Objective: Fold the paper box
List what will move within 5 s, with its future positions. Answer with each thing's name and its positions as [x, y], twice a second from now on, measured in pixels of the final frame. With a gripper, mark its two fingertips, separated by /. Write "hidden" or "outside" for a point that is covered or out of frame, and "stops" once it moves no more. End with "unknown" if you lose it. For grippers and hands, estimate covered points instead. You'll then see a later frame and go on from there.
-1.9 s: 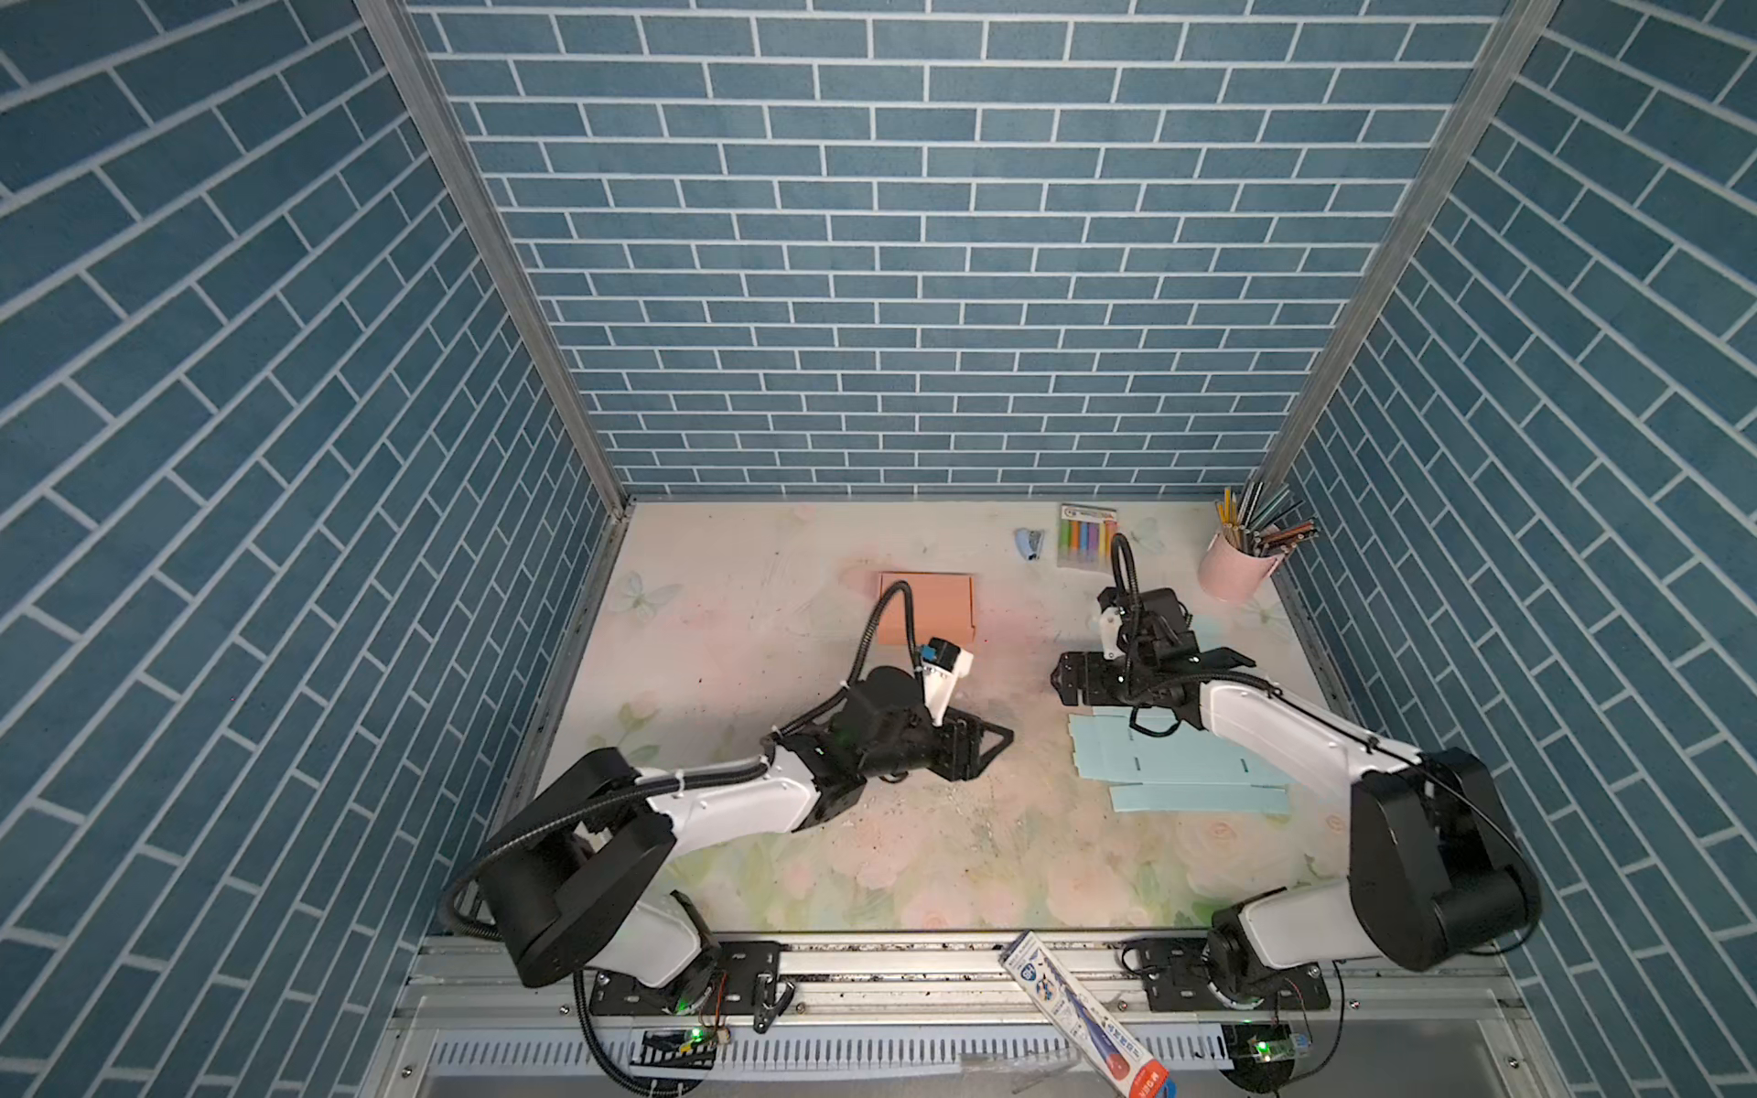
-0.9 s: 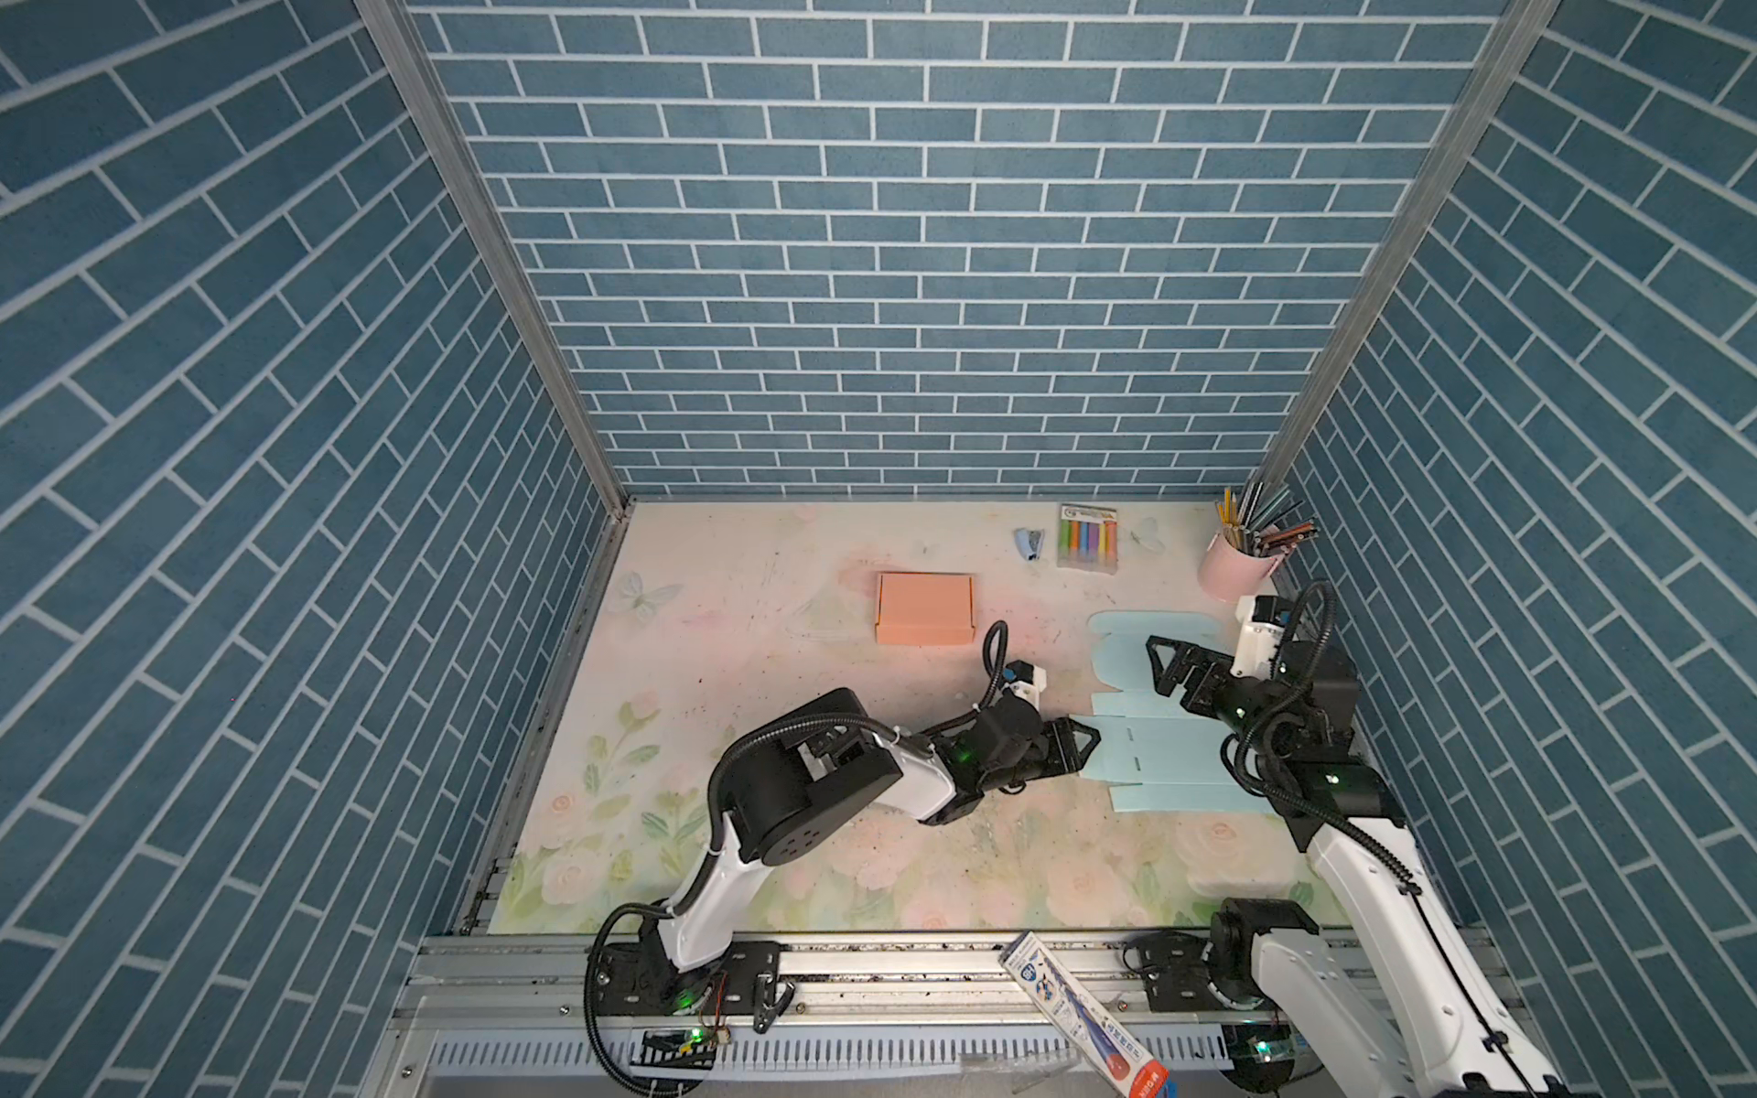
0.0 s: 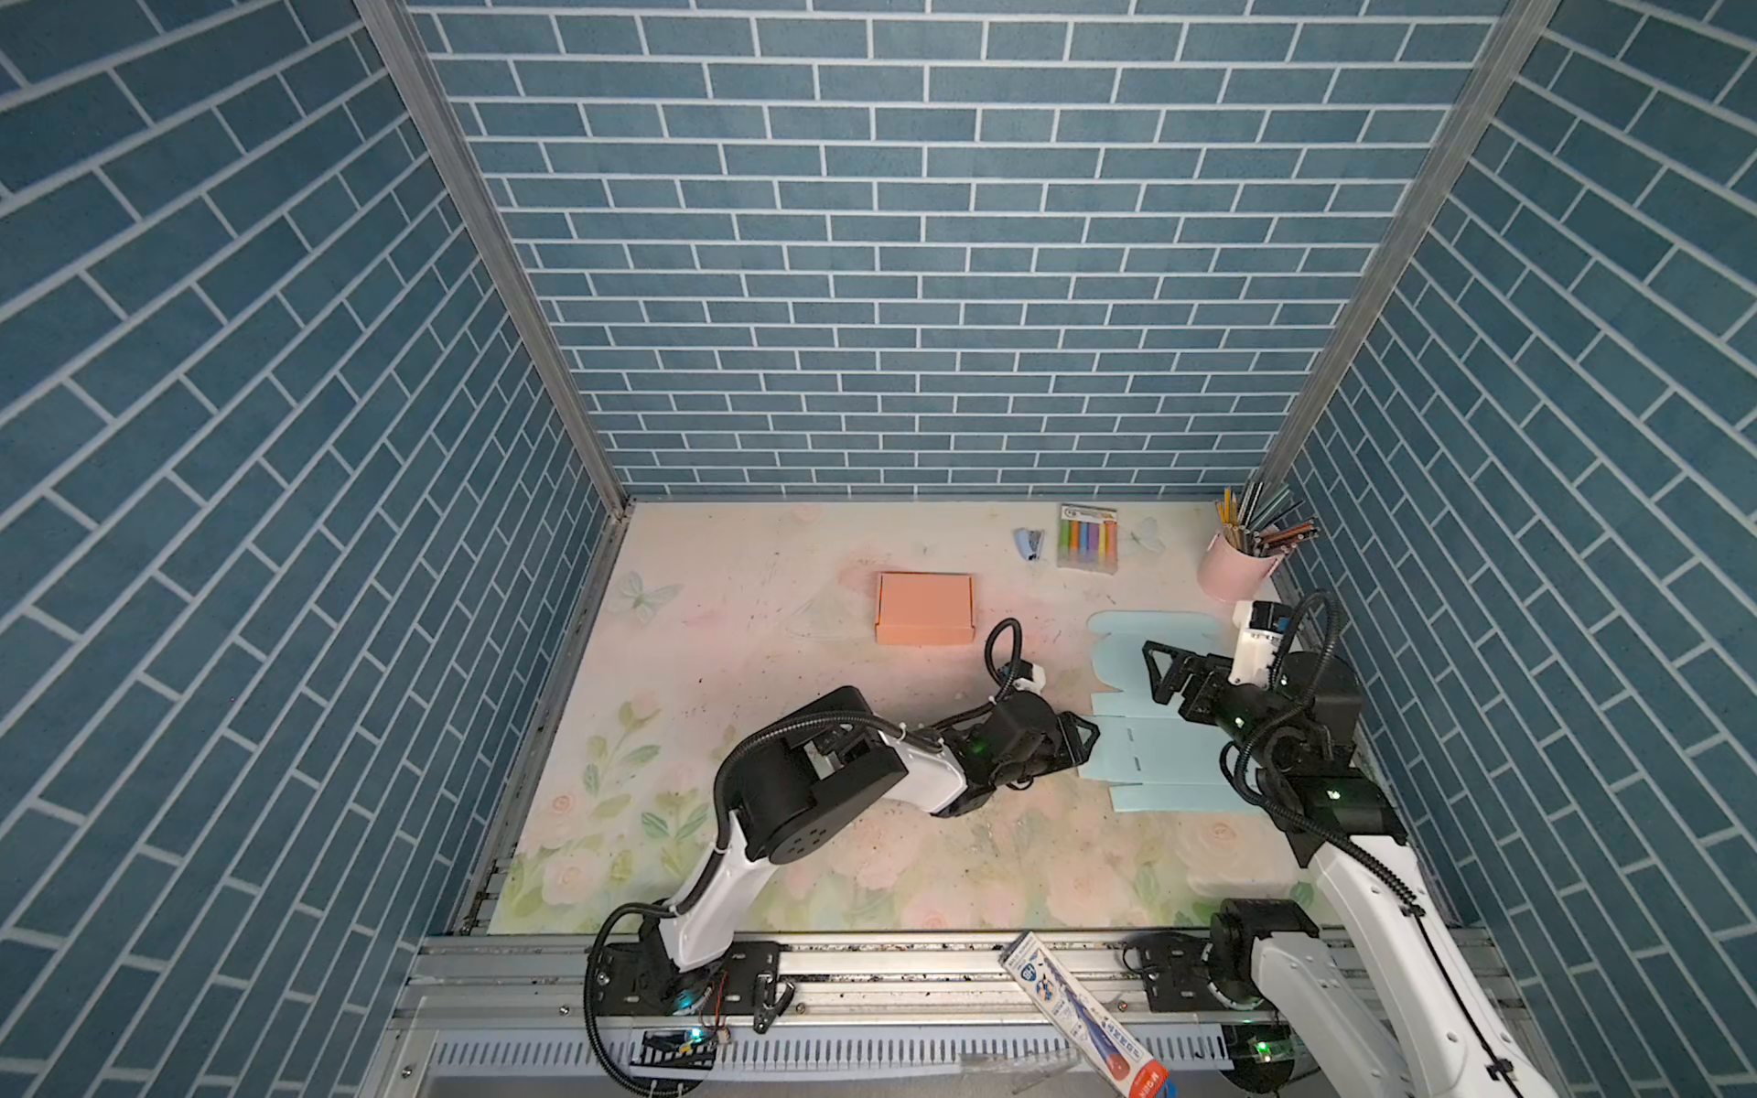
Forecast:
light blue paper box blank: [1175, 722] [1175, 722] [1108, 706] [1040, 689] [1021, 704] [1014, 727] [1007, 749] [999, 752] [983, 771] stops
robot's left gripper: [1072, 738]/[1096, 730] [1090, 736]/[1097, 733] [1091, 729]/[1091, 728] [996, 712]/[997, 712] [926, 759]/[933, 756] [968, 817]/[994, 817] [902, 735]/[936, 733] [834, 729]/[866, 720] [832, 733]/[864, 723] [820, 735]/[854, 725] [810, 733]/[843, 720]
robot's right gripper: [1148, 646]/[1204, 658] [1147, 649]/[1204, 660] [1142, 652]/[1200, 662] [1129, 642]/[1183, 647] [1097, 686]/[1144, 693] [1064, 668]/[1113, 674] [1005, 637]/[1045, 640] [959, 627]/[997, 624] [911, 651]/[953, 638] [888, 644]/[929, 629] [861, 652]/[902, 632]

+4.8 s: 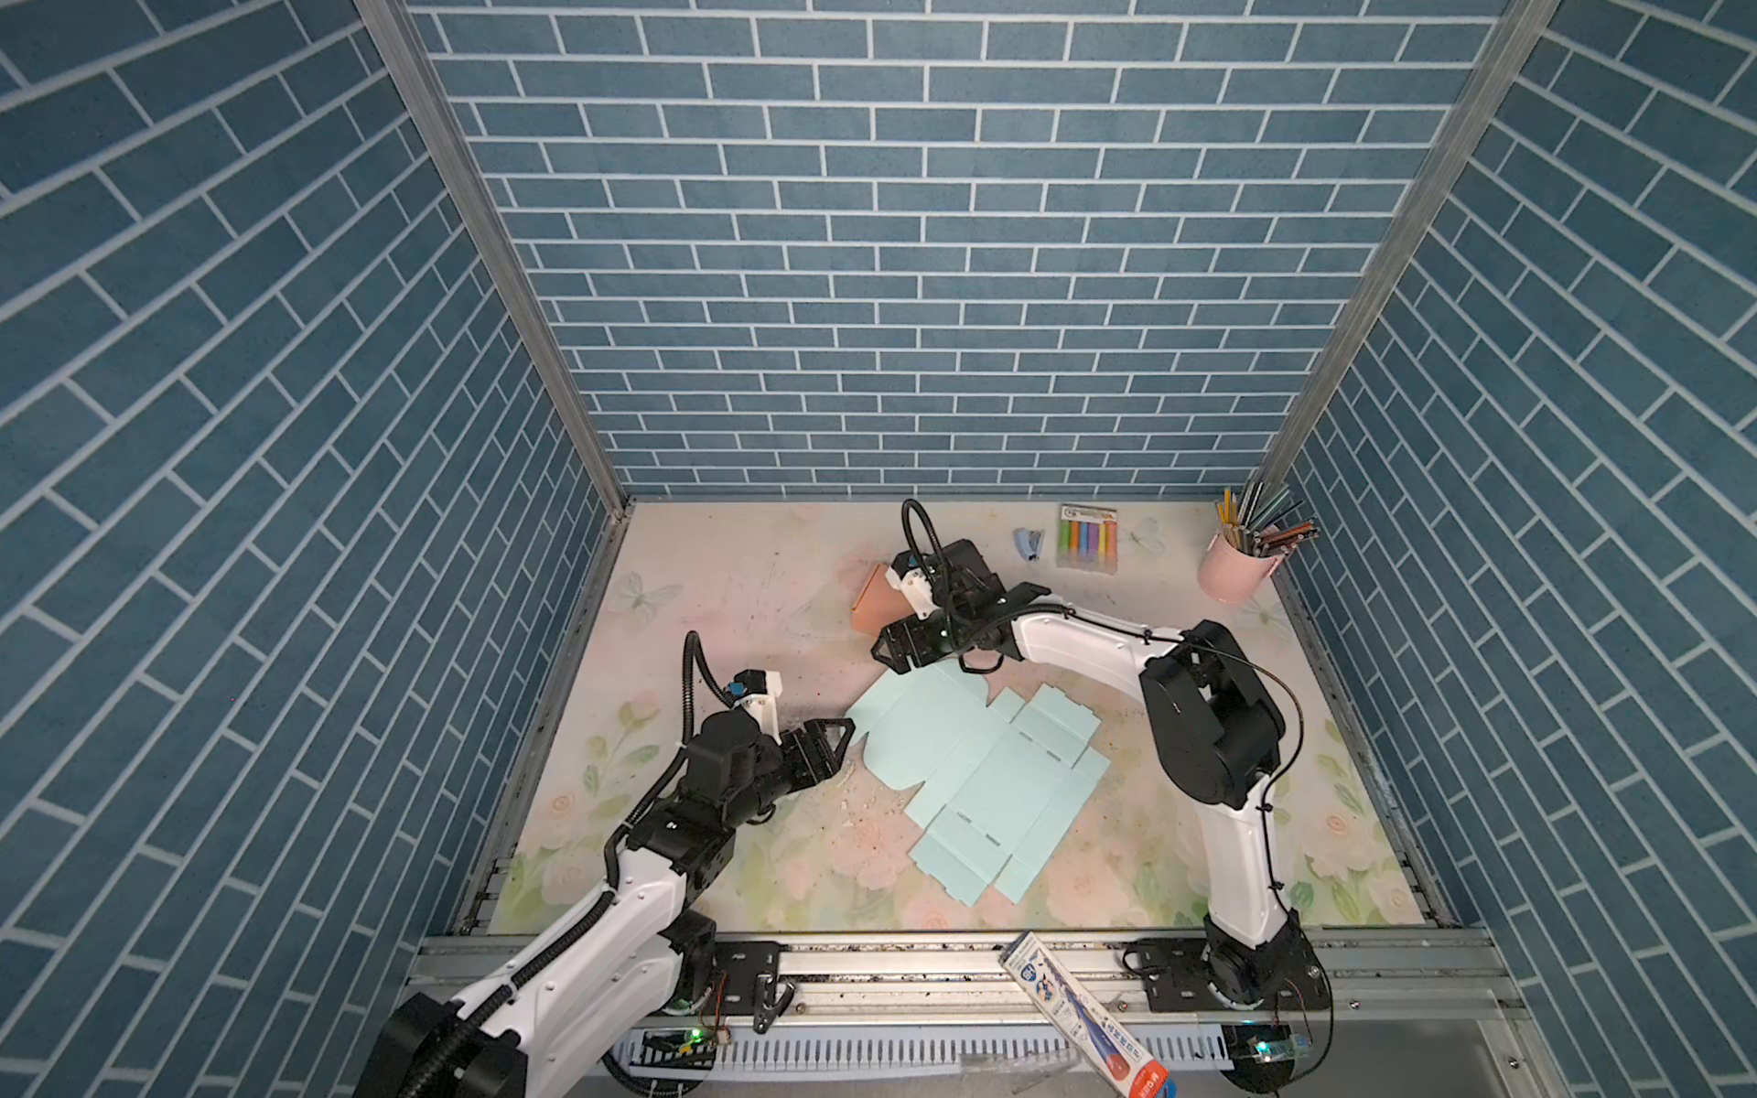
robot's left gripper: [818, 736]/[852, 725] [792, 732]/[826, 715] [790, 736]/[826, 720] [789, 738]/[825, 721] [788, 733]/[824, 717] [788, 734]/[824, 718] [787, 733]/[824, 717] [815, 729]/[855, 719] [893, 717]/[934, 725] stops
robot's right gripper: [876, 652]/[917, 633] [863, 659]/[904, 639] [892, 644]/[934, 625] [868, 643]/[909, 623] [851, 629]/[891, 609] [867, 635]/[908, 616] [881, 626]/[922, 609] [915, 636]/[962, 615] [1001, 802]/[1055, 794] [1033, 833]/[1090, 846] [1032, 810]/[1072, 831]

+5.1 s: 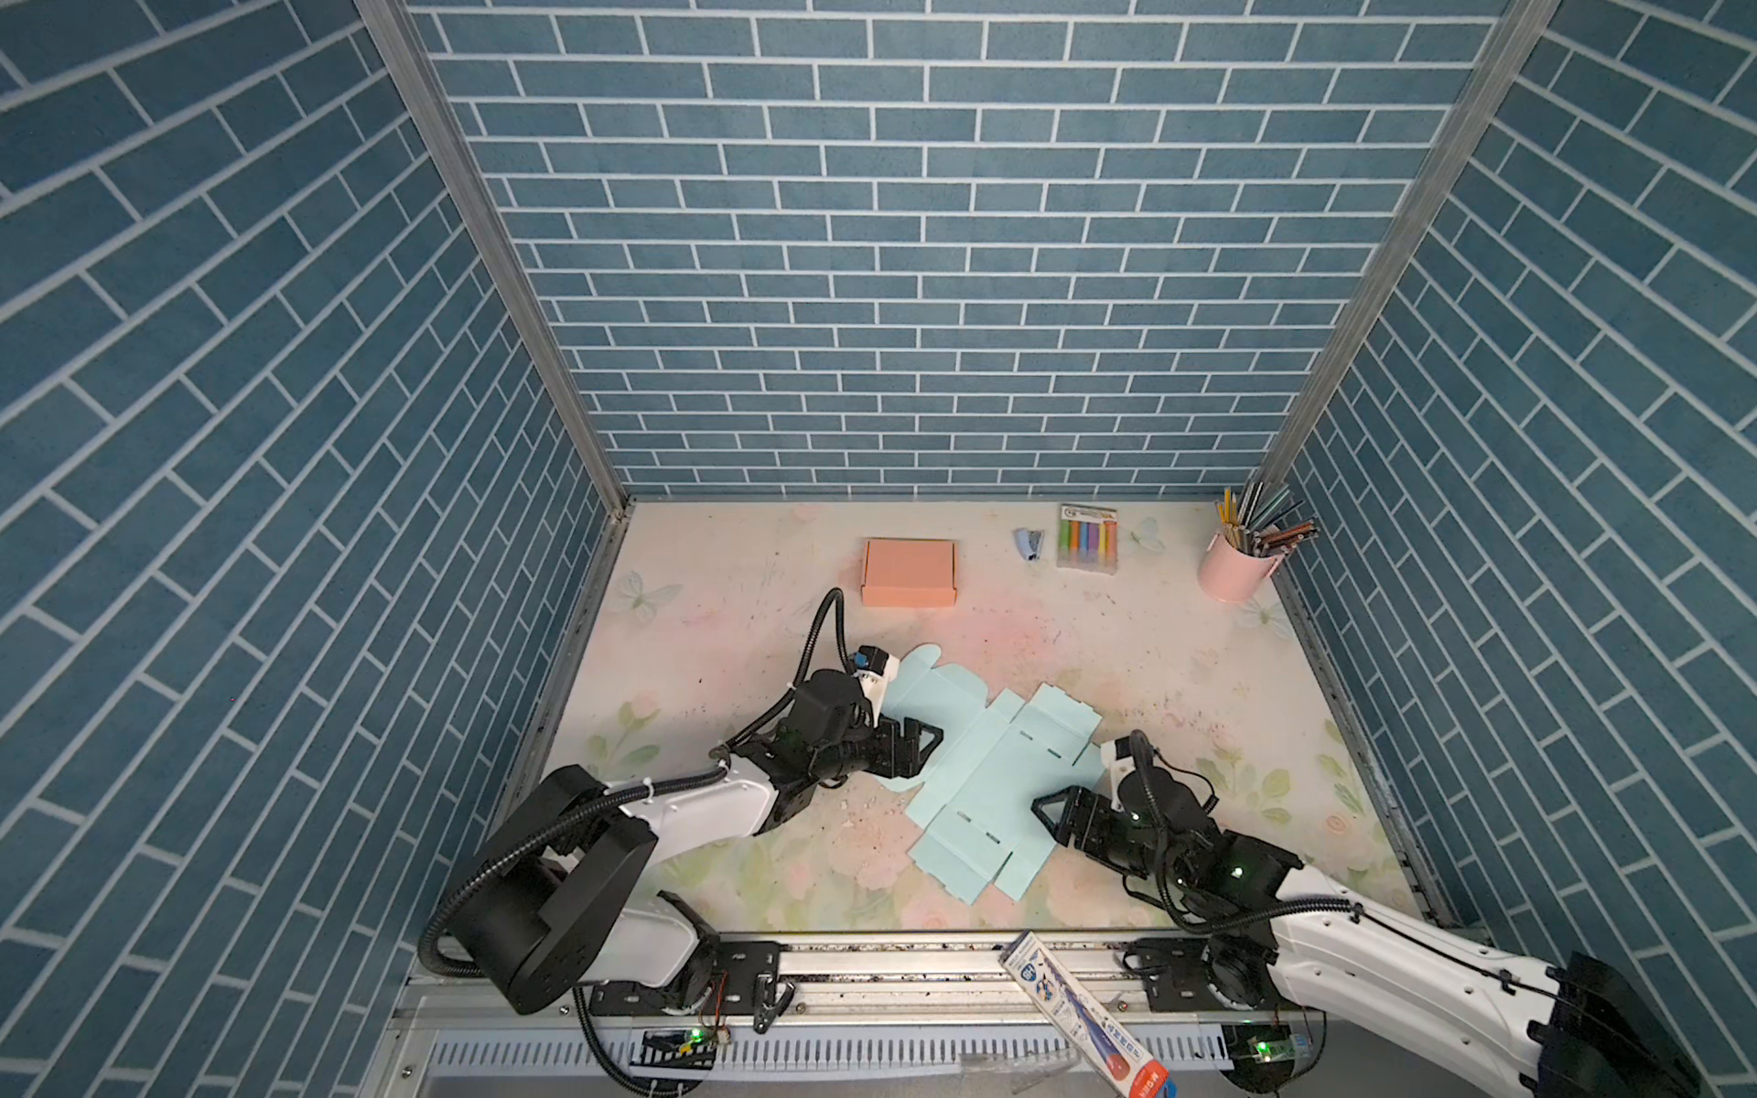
light blue paper box blank: [977, 771] [977, 770] [974, 765] [972, 760] [967, 759] [964, 758] [964, 758] [966, 737] [949, 746] stops
robot's left gripper: [900, 726]/[941, 736] [903, 725]/[941, 734] [898, 728]/[935, 737] [890, 728]/[928, 737] [888, 729]/[923, 736] [883, 741]/[913, 747] [885, 741]/[912, 747] [889, 735]/[909, 739] [960, 650]/[960, 650] [980, 611]/[980, 611] [983, 611]/[983, 611]
robot's right gripper: [1035, 805]/[1071, 825] [1044, 794]/[1067, 808] [1052, 789]/[1062, 793] [1062, 753]/[1070, 755] [1047, 740]/[1065, 743] [1051, 761]/[1067, 767] [1055, 757]/[1060, 759] [1056, 728]/[1057, 729] [1036, 713]/[1037, 713] stops

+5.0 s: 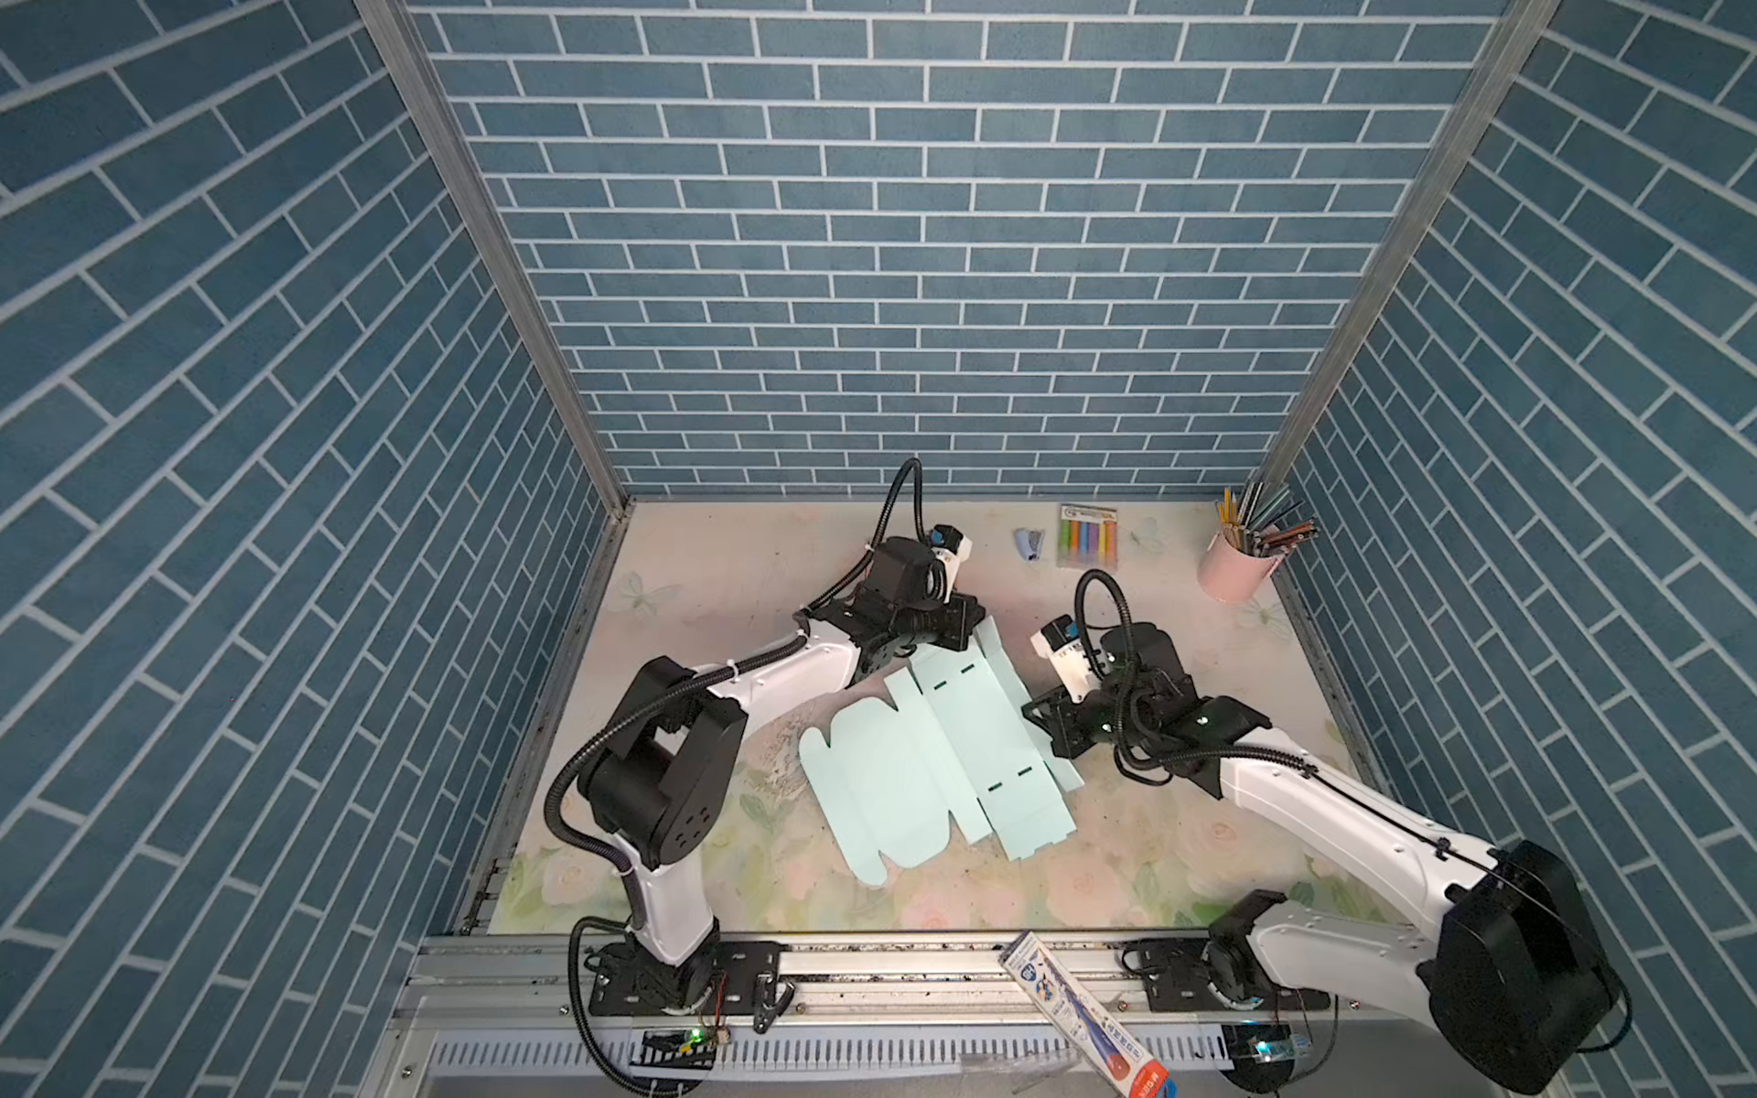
light blue paper box blank: [939, 752] [942, 747] [936, 753] [933, 760] [928, 763] [922, 766] [922, 776] [954, 788] [970, 795] [976, 803] [982, 813]
robot's left gripper: [983, 611]/[983, 611] [951, 631]/[951, 631] [954, 662]/[954, 662] [883, 698]/[883, 698] [856, 713]/[856, 713] [874, 707]/[874, 707] [917, 739]/[917, 739] [838, 672]/[838, 672] [858, 666]/[858, 666] [890, 715]/[890, 715] [905, 728]/[905, 728]
robot's right gripper: [1025, 711]/[1026, 710] [1021, 702]/[1023, 701] [1021, 693]/[1021, 692] [1000, 703]/[1001, 701] [988, 706]/[989, 705] [991, 702]/[992, 701] [989, 706]/[990, 704] [985, 713]/[986, 712] stops

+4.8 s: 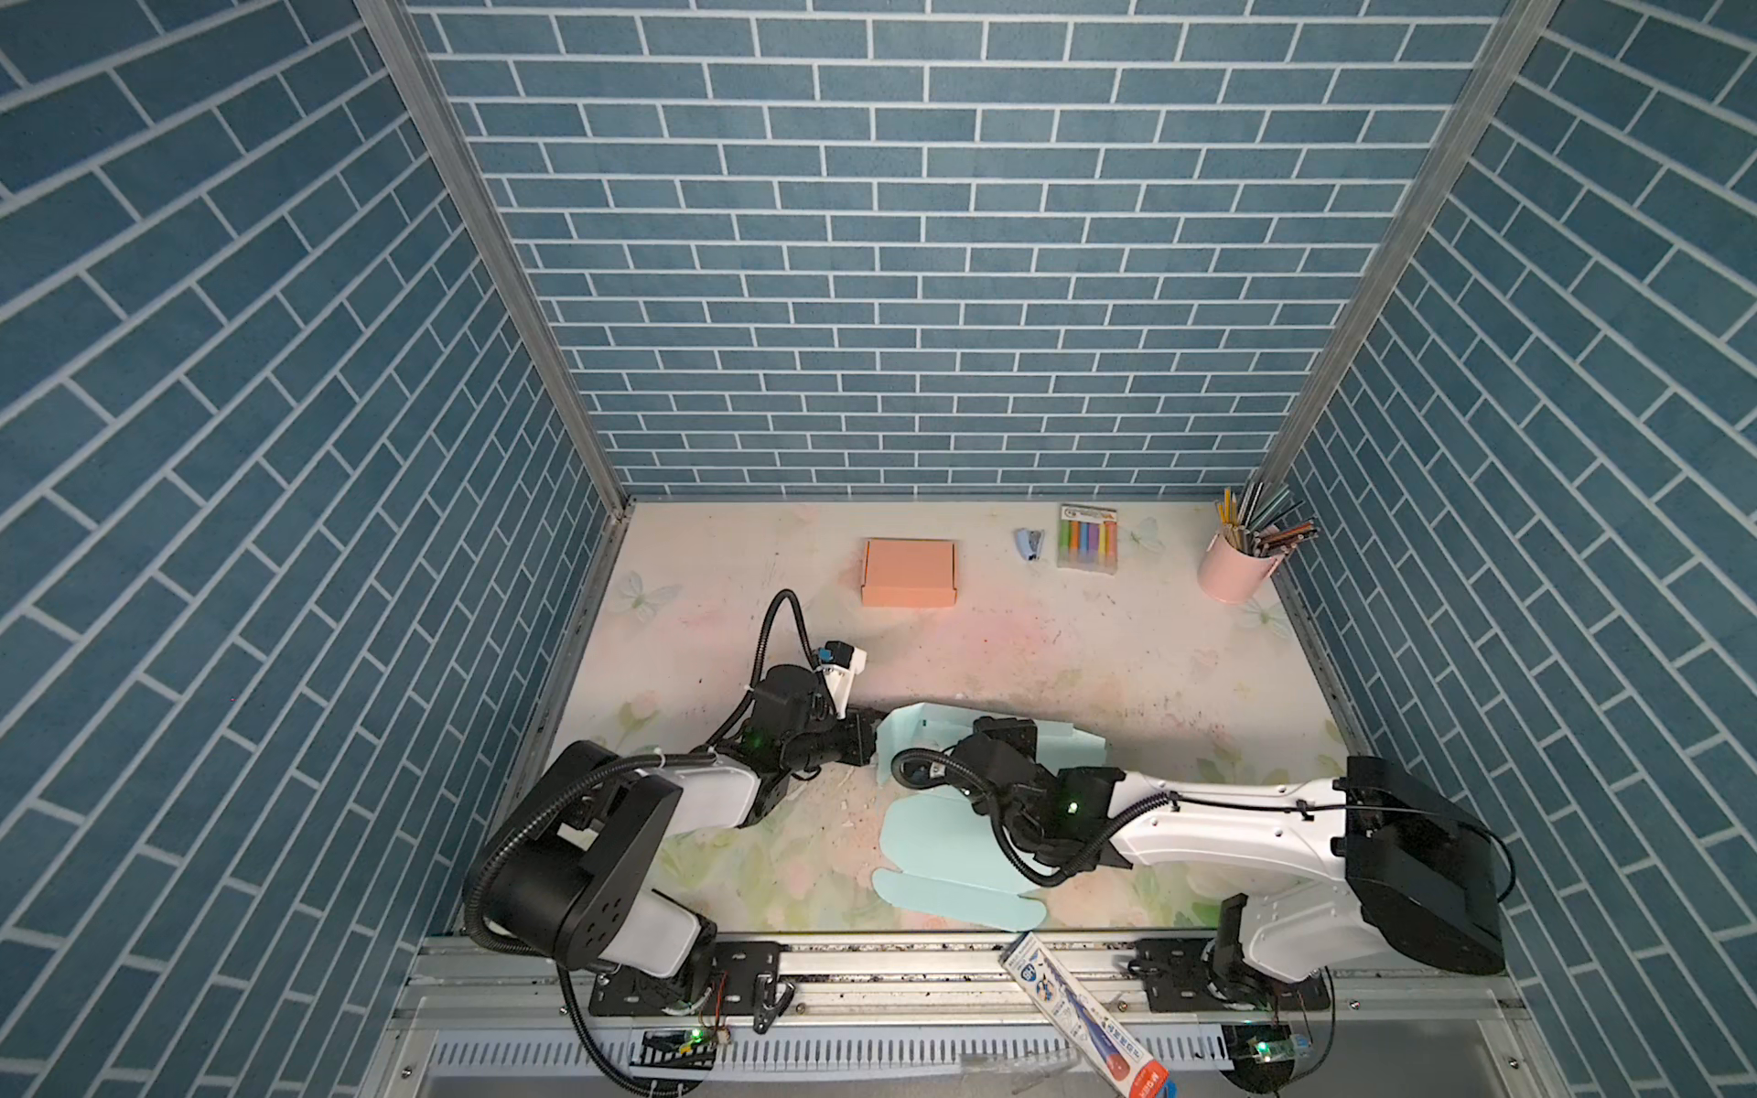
light blue paper box blank: [977, 810] [988, 818] [994, 823] [992, 821] [980, 825] [961, 844] [948, 841] [951, 826] stops
robot's left gripper: [899, 721]/[899, 721] [915, 748]/[915, 748] [912, 780]/[920, 783] [905, 786]/[920, 794] [907, 770]/[927, 785] [912, 762]/[921, 769] [904, 753]/[907, 755] [913, 736]/[916, 738] [932, 728]/[935, 730] stops
robot's right gripper: [985, 721]/[985, 720] [986, 723]/[986, 722] [986, 734]/[986, 733] [982, 737]/[981, 736] [979, 745]/[979, 743] [976, 756]/[976, 755] [955, 785]/[968, 745] [977, 673]/[1018, 645] [941, 729]/[967, 712] [946, 732]/[961, 724] [947, 733]/[960, 727]

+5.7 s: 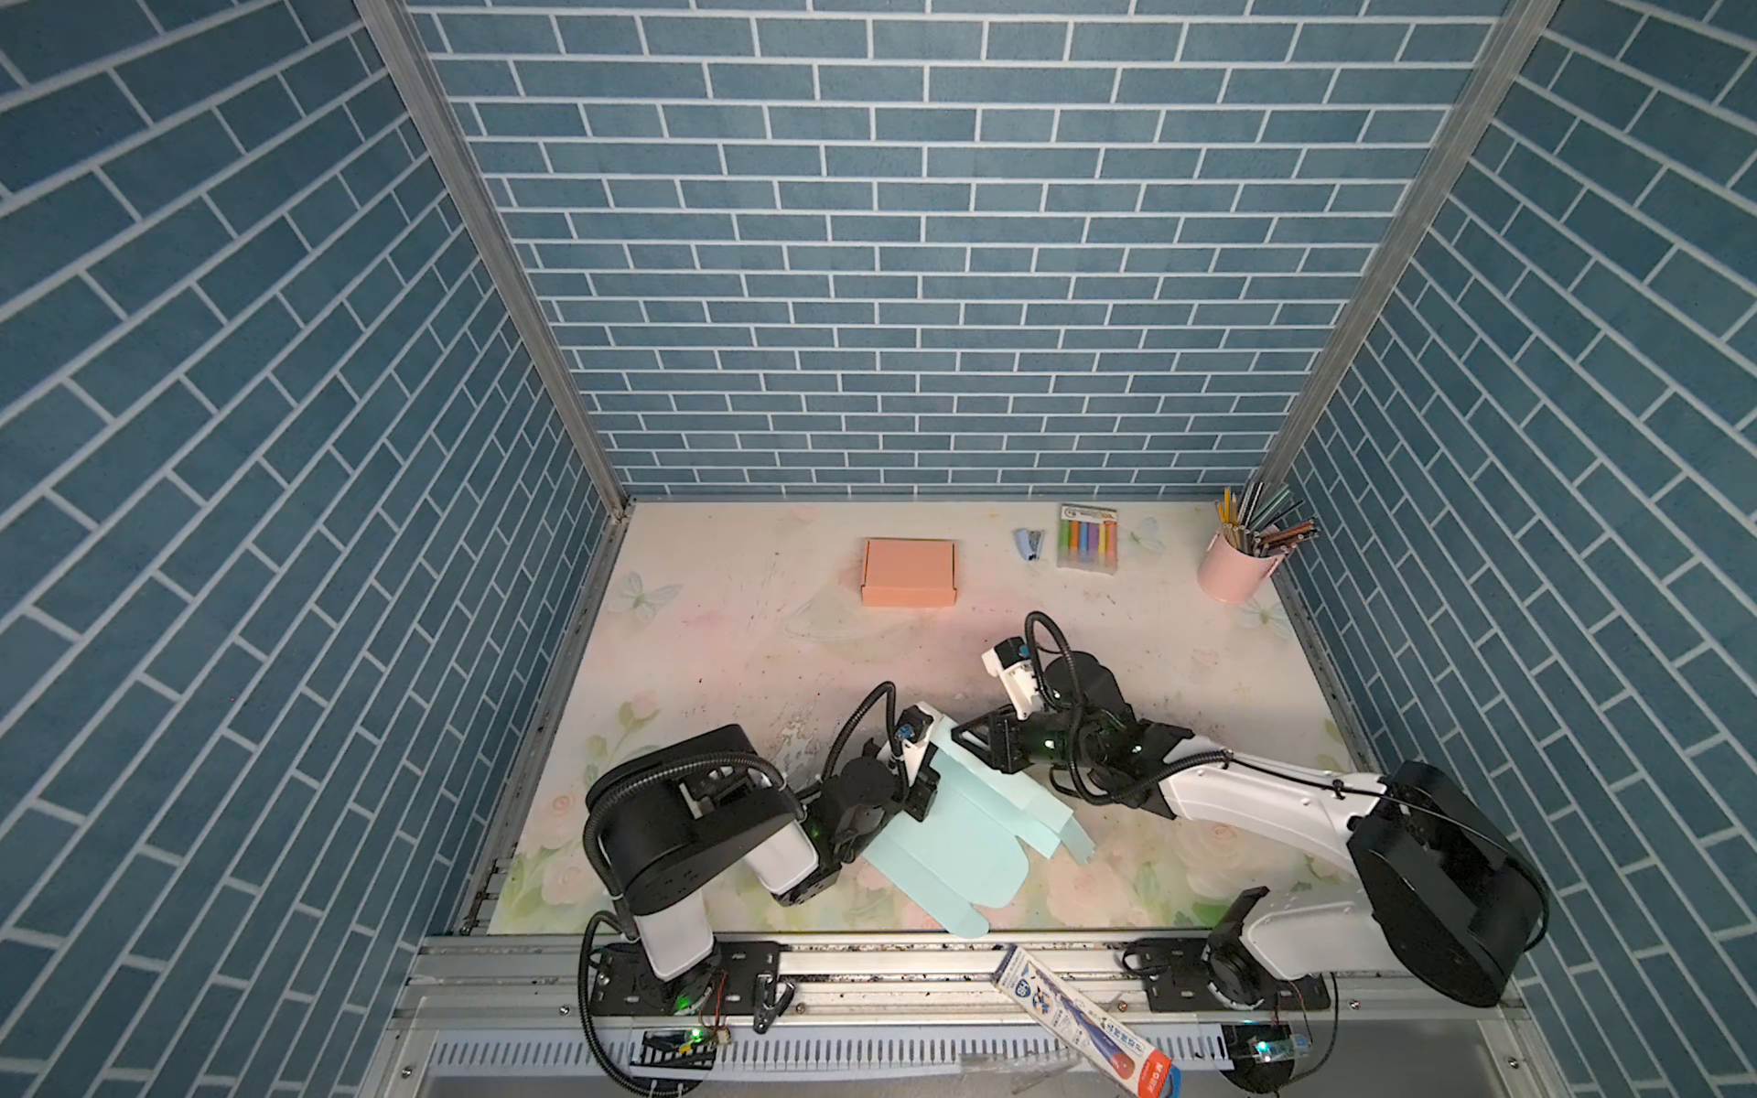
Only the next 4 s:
light blue paper box blank: [964, 823] [967, 822] [970, 821] [972, 821] [974, 821] [972, 796] [947, 763] [928, 758] [928, 763]
robot's left gripper: [937, 734]/[939, 736] [936, 734]/[938, 735] [939, 733]/[942, 735] [936, 740]/[943, 746] [940, 743]/[942, 745] [927, 718]/[929, 719] [883, 700]/[886, 700] [865, 698]/[868, 699] [868, 695]/[871, 696]
robot's right gripper: [952, 736]/[964, 732] [958, 719]/[977, 716] [980, 719]/[996, 719] [981, 743]/[995, 742] [978, 751]/[992, 749] [1035, 659]/[1041, 656] [1020, 689]/[1021, 688] [1031, 726]/[1032, 725] [1029, 689]/[1030, 689]

